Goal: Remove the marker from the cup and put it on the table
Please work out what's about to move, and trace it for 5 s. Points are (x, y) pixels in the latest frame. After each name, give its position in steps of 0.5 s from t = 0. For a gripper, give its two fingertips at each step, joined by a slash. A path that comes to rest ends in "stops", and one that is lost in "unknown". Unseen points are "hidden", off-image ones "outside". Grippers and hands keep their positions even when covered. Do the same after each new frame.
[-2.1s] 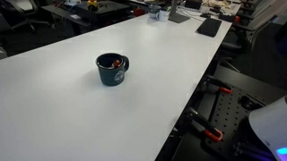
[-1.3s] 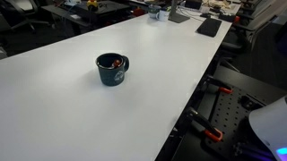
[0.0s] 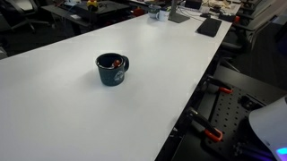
gripper: outside outside outside outside outside outside outside (121, 7)/(111, 5) (123, 9)/(113, 8) (130, 21)/(122, 23) (132, 21)/(125, 23)

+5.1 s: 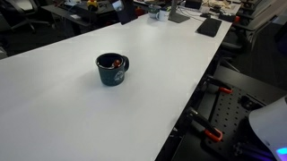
gripper: (133, 20)/(126, 23) (139, 20)/(136, 26) (138, 19)/(136, 26) (134, 21)/(133, 29) (134, 20)/(133, 29) (120, 19)/(120, 28) (108, 22)/(108, 33) (107, 27)/(107, 37) (110, 37)/(110, 48) (111, 39)/(110, 50) (113, 47)/(113, 58)

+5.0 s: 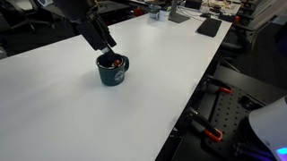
gripper: (113, 47)/(113, 58) (115, 49)/(115, 60) (118, 52)/(118, 63) (120, 54)/(120, 65) (121, 52)/(121, 63) (121, 54)/(121, 65) (121, 54)/(122, 65) (122, 54)/(122, 65) (121, 54)/(121, 65) (120, 55)/(120, 66) (121, 59)/(122, 66)

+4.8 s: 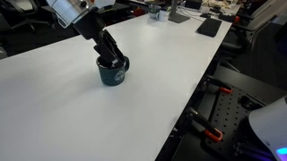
white marker with red cap: (112, 69) (113, 67) (112, 67) (112, 67) (113, 60) (117, 50) (124, 39) (139, 40) (147, 53) (145, 66) (144, 74)
gripper: (120, 57)/(121, 66) (122, 61)/(122, 65) (122, 61)/(122, 63) (122, 60)/(123, 63) (125, 53)/(125, 55) (128, 44)/(128, 46) (136, 29)/(135, 31) (152, 31)/(151, 33) (165, 47)/(164, 49) (160, 64)/(159, 66) (156, 75)/(154, 78)

